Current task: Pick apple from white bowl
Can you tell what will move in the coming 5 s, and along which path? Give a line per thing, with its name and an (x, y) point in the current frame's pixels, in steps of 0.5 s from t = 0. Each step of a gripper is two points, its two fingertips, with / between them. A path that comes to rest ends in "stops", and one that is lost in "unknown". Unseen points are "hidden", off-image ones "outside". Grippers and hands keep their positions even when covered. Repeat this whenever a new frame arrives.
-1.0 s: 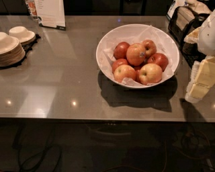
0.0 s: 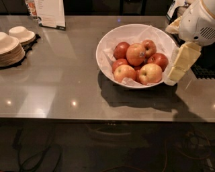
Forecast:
mottled red apple: (148, 49) (148, 49) (148, 49) (148, 49) (148, 49) (148, 49) (148, 49) (149, 50) (151, 52) stops
robot gripper with yellow fingers: (169, 83)/(166, 30) (164, 78)/(165, 29) (152, 70)/(155, 26) (143, 66)/(148, 26) (141, 66)/(146, 27) (139, 68)/(143, 31) (136, 70)/(140, 35) (133, 66)/(138, 38) (132, 63)/(137, 43) (132, 63)/(137, 42) (132, 61)/(136, 41)

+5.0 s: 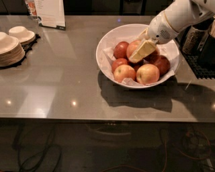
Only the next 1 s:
red-yellow apple with sticker: (136, 51) (135, 40) (135, 33)
robot gripper with yellow fingers: (132, 61)/(136, 41) (131, 50)/(135, 30) (131, 43)/(134, 23)

